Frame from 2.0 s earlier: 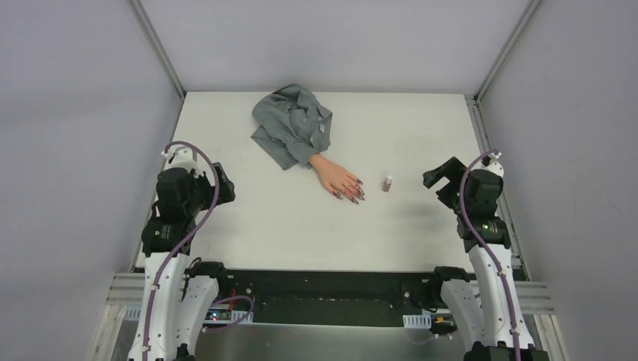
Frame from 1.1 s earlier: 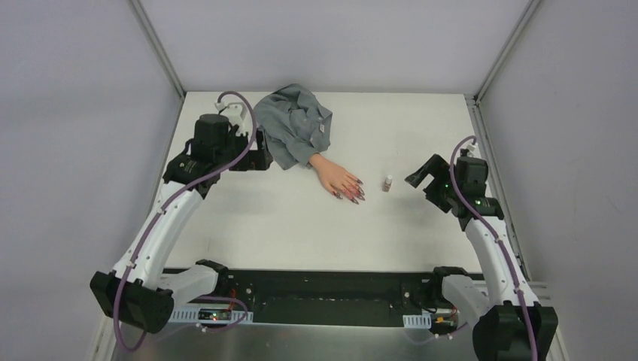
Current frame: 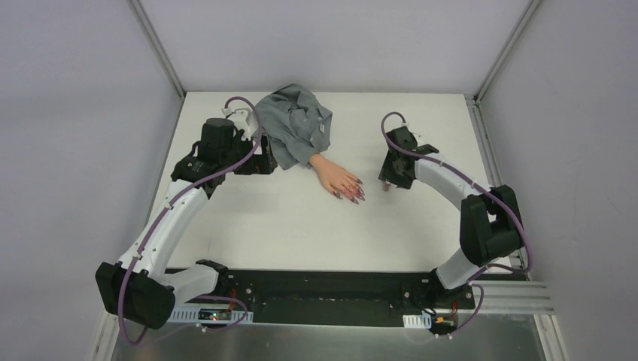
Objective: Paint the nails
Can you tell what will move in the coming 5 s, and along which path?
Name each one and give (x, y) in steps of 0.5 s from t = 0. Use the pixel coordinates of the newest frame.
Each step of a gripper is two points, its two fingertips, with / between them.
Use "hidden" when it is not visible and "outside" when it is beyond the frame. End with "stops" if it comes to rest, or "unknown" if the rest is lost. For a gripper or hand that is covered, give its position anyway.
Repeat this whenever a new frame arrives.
nail polish bottle with white cap: (387, 183) (387, 183) (385, 183) (377, 183) (347, 208) (335, 218) (331, 218) (332, 217) (327, 204) (322, 195) (321, 195)
robot's left gripper: (249, 160)/(277, 162) (250, 160)/(278, 162) (253, 160)/(280, 163) (271, 163)/(294, 170) (311, 185)/(322, 201) (330, 214)/(329, 228) (334, 228)/(331, 236) (334, 230)/(334, 232) (331, 214)/(332, 218) (326, 202)/(329, 206) (325, 203)/(328, 207)
robot's right gripper: (385, 180)/(398, 185) (388, 178)/(393, 180) (389, 178)/(393, 179) (381, 177)/(385, 178) (352, 204)/(354, 203) (339, 212)/(340, 210) (335, 212)/(336, 210) (334, 210)/(337, 205) (339, 191)/(350, 186) (320, 188)/(328, 187) (318, 186)/(321, 186)

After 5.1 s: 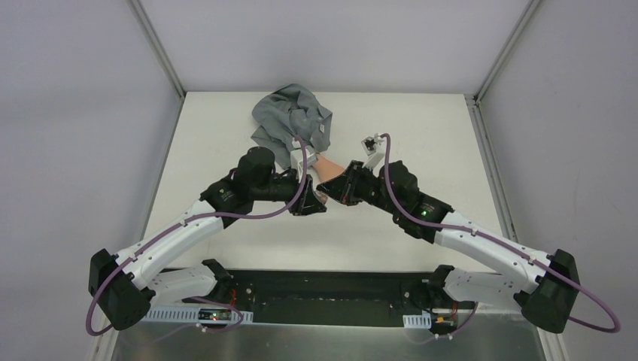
nail polish bottle with white cap: (321, 194) (324, 202) (322, 212) (321, 212) (321, 209) (321, 205) (317, 196) (317, 194) (319, 199) (323, 209) (321, 209)
robot's left gripper: (325, 203)/(328, 207) (329, 211)/(330, 216) (327, 220)/(327, 228) (327, 211)/(327, 233) (327, 213)/(328, 224) (327, 211)/(328, 215) (322, 197)/(324, 201) (321, 198)/(323, 201) (323, 201)/(325, 204) (326, 218)/(326, 222) (325, 218)/(325, 222)
robot's right gripper: (319, 186)/(321, 186) (323, 194)/(324, 193) (321, 204)/(321, 202) (320, 201)/(321, 200) (320, 204)/(321, 203) (319, 198)/(328, 192) (316, 191)/(324, 190) (315, 186)/(319, 186) (319, 189)/(320, 188) (325, 209)/(326, 207) (325, 206)/(330, 199)

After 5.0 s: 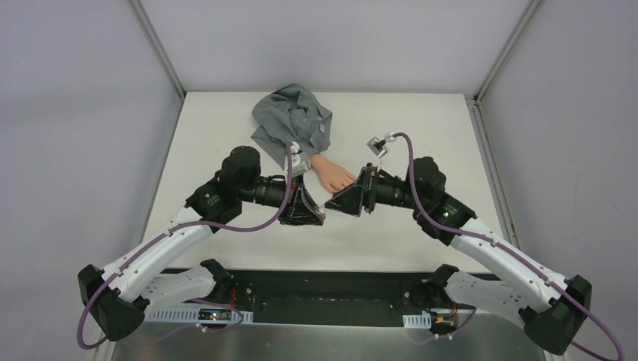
nail polish bottle with white cap: (321, 209) (310, 192) (305, 184) (306, 186) (306, 187) (309, 189) (314, 195) (315, 204) (315, 205) (306, 191) (302, 186)
robot's left gripper: (324, 215)/(325, 220) (312, 192)/(315, 196) (308, 187)/(312, 191) (309, 188)/(312, 192) (310, 189)/(313, 193) (311, 192)/(314, 196) (320, 199)/(322, 203) (322, 211)/(322, 215) (322, 214)/(322, 218) (311, 192)/(313, 196) (307, 189)/(310, 192)
robot's right gripper: (325, 203)/(332, 197) (304, 191)/(314, 192) (305, 180)/(318, 182) (304, 174)/(314, 175) (307, 173)/(311, 174) (309, 175)/(311, 175) (314, 181)/(315, 181) (312, 193)/(313, 192) (312, 200)/(316, 189) (309, 184)/(319, 180) (299, 180)/(307, 178)

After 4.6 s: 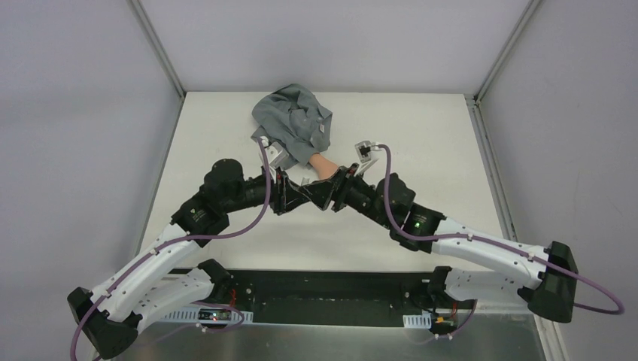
nail polish bottle with white cap: (303, 186) (302, 186) (302, 186) (306, 189) (309, 197) (310, 207) (312, 214) (310, 204) (306, 192) stops
robot's left gripper: (309, 191)/(311, 195) (307, 189)/(310, 192) (307, 188)/(310, 192) (309, 193)/(312, 197) (316, 197)/(318, 201) (319, 210)/(320, 214) (317, 222)/(316, 227) (318, 214)/(318, 219) (311, 193)/(313, 197) stops
robot's right gripper: (301, 186)/(311, 183) (300, 178)/(308, 177) (298, 173)/(302, 173) (303, 176)/(305, 176) (309, 180)/(311, 179) (310, 194)/(311, 193) (308, 209)/(308, 207) (310, 203)/(317, 188) (313, 181)/(324, 175) (297, 181)/(307, 177) (301, 177)/(305, 176)

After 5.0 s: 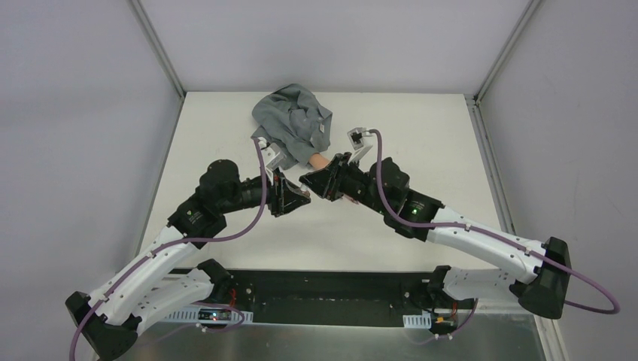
nail polish bottle with white cap: (304, 190) (305, 192) (307, 195) (309, 205) (308, 217) (306, 203) (300, 186) (299, 184) (300, 185) (301, 187) (304, 194)
robot's left gripper: (308, 193)/(311, 197) (308, 193)/(311, 197) (311, 198)/(313, 202) (314, 210)/(314, 214) (313, 223)/(312, 228) (312, 210)/(312, 215) (304, 187)/(306, 192) (303, 187)/(306, 191) (304, 187)/(307, 191) (305, 189)/(307, 193) (309, 195)/(311, 199)
robot's right gripper: (301, 177)/(304, 176) (302, 176)/(305, 176) (306, 182)/(308, 181) (307, 195)/(308, 192) (307, 209)/(307, 206) (310, 197)/(317, 183) (311, 175)/(322, 171) (296, 179)/(305, 175) (295, 176)/(301, 174) (300, 175)/(301, 174) (305, 179)/(305, 179)

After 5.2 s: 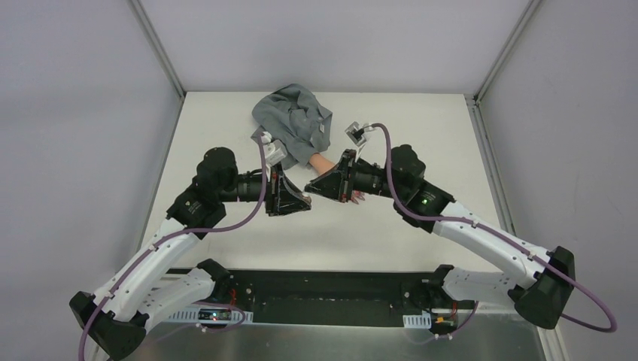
nail polish bottle with white cap: (306, 197) (306, 201) (301, 190) (296, 182) (294, 181) (300, 185) (305, 190) (309, 198) (306, 192) (299, 177) (299, 177)
robot's left gripper: (311, 201)/(312, 205) (312, 211)/(312, 215) (306, 194)/(308, 198) (302, 184)/(304, 188) (301, 183)/(303, 187) (303, 184)/(305, 188) (310, 192)/(311, 196) (313, 199)/(313, 204) (309, 196)/(310, 201) (302, 180)/(305, 183) (302, 179)/(305, 182)
robot's right gripper: (307, 185)/(307, 185) (309, 196)/(309, 195) (311, 181)/(319, 173) (290, 177)/(299, 173) (288, 166)/(291, 165) (291, 167)/(295, 166) (299, 176)/(302, 175) (307, 187)/(308, 185) (319, 170)/(328, 163) (305, 167)/(318, 167) (298, 163)/(307, 164)

